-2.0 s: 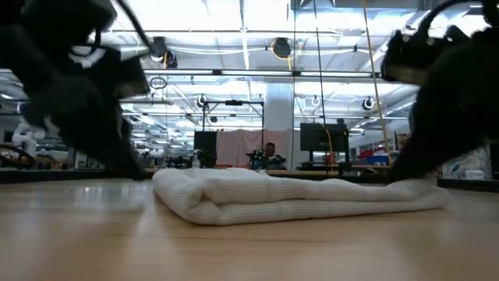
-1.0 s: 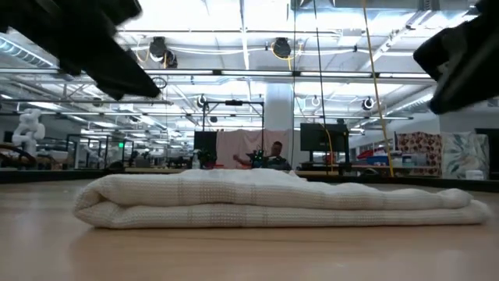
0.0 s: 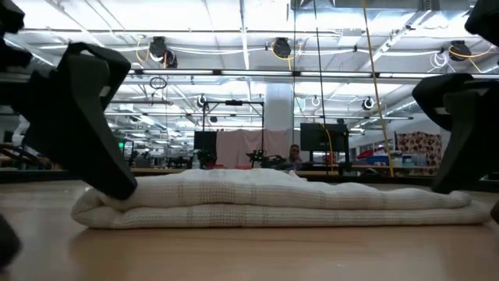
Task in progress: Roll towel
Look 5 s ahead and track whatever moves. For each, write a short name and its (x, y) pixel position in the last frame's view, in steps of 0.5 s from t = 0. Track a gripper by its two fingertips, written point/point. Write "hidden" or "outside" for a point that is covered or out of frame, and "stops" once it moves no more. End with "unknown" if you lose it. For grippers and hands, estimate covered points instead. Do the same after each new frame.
cream plaid towel: (269, 200) (269, 199) (267, 200) (266, 183) (265, 165) (294, 175) (300, 205) (312, 205) (316, 205) (312, 205) (290, 206)
robot's left gripper: (128, 187)/(4, 246) (138, 151)/(70, 190) (138, 189)/(90, 228) (84, 200)/(80, 202) (14, 158)/(4, 157) (35, 165)/(28, 161) (36, 186)/(32, 183) (95, 182)/(92, 179) (112, 179)/(110, 176) (116, 186)/(114, 183) (117, 189)/(114, 184)
robot's right gripper: (496, 220)/(439, 197) (461, 228)/(427, 210) (453, 232)/(443, 227) outside outside outside outside outside outside/(474, 134) outside/(482, 214) (487, 229)/(484, 227)

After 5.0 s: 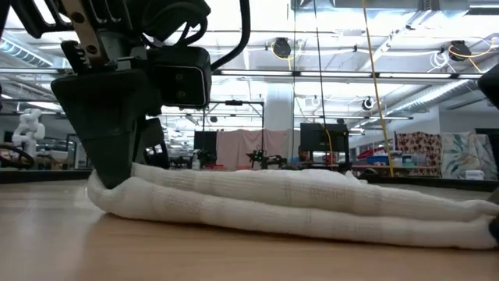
cream plaid towel: (290, 206) (286, 186) (275, 172) (271, 170) (274, 171) (274, 172) (276, 176) (280, 180) (283, 184) (282, 187) (278, 188)
robot's left gripper: (117, 189)/(114, 184) (153, 89)/(120, 55) (213, 35)/outside (221, 105)/(200, 113) (222, 133)/(193, 148) (187, 176)/(173, 186) (170, 164)/(168, 163) (189, 184)/(189, 182) (189, 179)/(188, 178) (189, 178)/(189, 176) (138, 103)/(80, 41)
robot's right gripper: (487, 229)/(484, 227) (471, 178)/(470, 178) (388, 77)/(388, 77) (381, 104)/(381, 104) (397, 119)/(397, 119) (397, 120)/(397, 120) (439, 109)/(432, 125) outside/(427, 74) (418, 183)/(375, 144) (391, 213)/(389, 211) (413, 190)/(413, 190)

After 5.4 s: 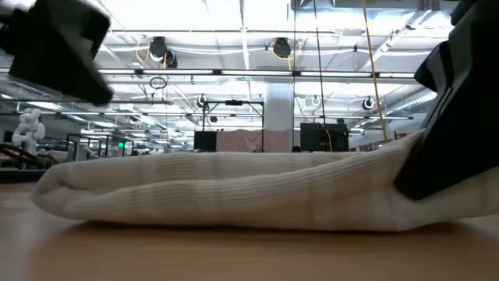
cream plaid towel: (274, 190) (276, 190) (269, 172) (290, 159) (312, 147) (320, 190) (327, 197) (331, 196) (321, 187) (308, 178) (305, 200)
robot's left gripper: (112, 96)/outside (127, 182)/(40, 232) (67, 163)/(59, 163) (102, 156)/(100, 154) (71, 142)/(69, 139) (138, 176)/(137, 172) (162, 183)/(162, 180) (176, 183)/(176, 180) (180, 184)/(180, 181) (114, 172)/(113, 168) (129, 195)/(118, 186)
robot's right gripper: (397, 185)/(397, 184) (400, 166)/(400, 166) (493, 188)/(493, 188) outside outside outside outside/(469, 136) outside/(427, 122) (497, 186)/(470, 177) outside outside

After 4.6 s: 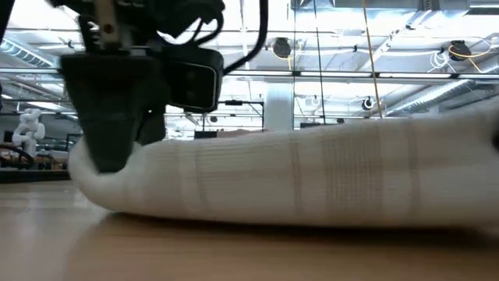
cream plaid towel: (304, 176) (306, 205) (308, 190) (304, 190) (304, 188) (295, 179) (288, 165) (290, 178) (295, 183) (293, 176) (301, 175)
robot's left gripper: (106, 176)/(104, 172) (126, 176)/(109, 163) (164, 59)/(98, 42) (175, 135)/(119, 185) (198, 153)/(159, 191) (156, 171)/(152, 172) (168, 152)/(167, 151) (180, 177)/(180, 175) (184, 176)/(184, 174) (188, 174)/(187, 171) (197, 170)/(197, 168)
robot's right gripper: outside outside (469, 211)/(469, 211) (426, 178)/(426, 178) (412, 172)/(413, 172) (423, 174)/(423, 175) outside/(451, 48) (420, 48)/(358, 54) (311, 181)/(300, 140) (319, 191)/(318, 170) (444, 108)/(367, 80)

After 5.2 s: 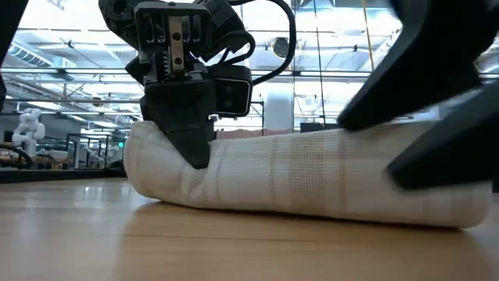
cream plaid towel: (304, 174) (295, 184) (294, 186) (291, 186) (287, 187) (290, 189) (293, 192) (280, 192) (259, 192) stops
robot's left gripper: (200, 169)/(200, 167) (201, 170)/(201, 168) (207, 177)/(207, 173) (214, 93)/(205, 73) (160, 102)/(133, 107) (168, 169)/(147, 195) (192, 182)/(173, 204) (161, 182)/(148, 193) (146, 144)/(98, 183) (138, 149)/(88, 183) (158, 191)/(120, 217)
robot's right gripper: (383, 168)/(342, 125) (341, 212)/(327, 173) (348, 240)/(342, 216) (348, 248)/(347, 241) (342, 257)/(341, 252) (331, 258)/(330, 253) (333, 262)/(331, 257) (328, 261)/(326, 257) (324, 263)/(321, 258) stops

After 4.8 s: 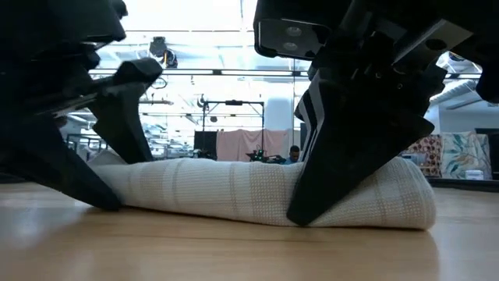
cream plaid towel: (259, 192) (261, 193) (256, 183) (253, 182) (253, 184) (253, 183) (262, 183) (271, 183) (240, 182) (246, 178) (238, 181)
robot's left gripper: (153, 181)/(115, 210) (134, 216)/(128, 219) (118, 191)/(114, 188) (131, 184)/(129, 180) (149, 192)/(143, 181) (181, 96)/(155, 75) (176, 112)/(109, 134) (166, 171)/(129, 201) (122, 187)/(115, 189) (126, 164)/(121, 161) (123, 183)/(119, 178)
robot's right gripper: (323, 263)/(320, 258) (327, 253)/(322, 247) (395, 131)/(358, 122) (351, 194)/(330, 162) (342, 226)/(333, 208) (347, 215)/(347, 215) (344, 186)/(344, 187) (345, 185)/(345, 185) (373, 176)/(362, 181) (402, 119)/(361, 124) (356, 171)/(333, 156)

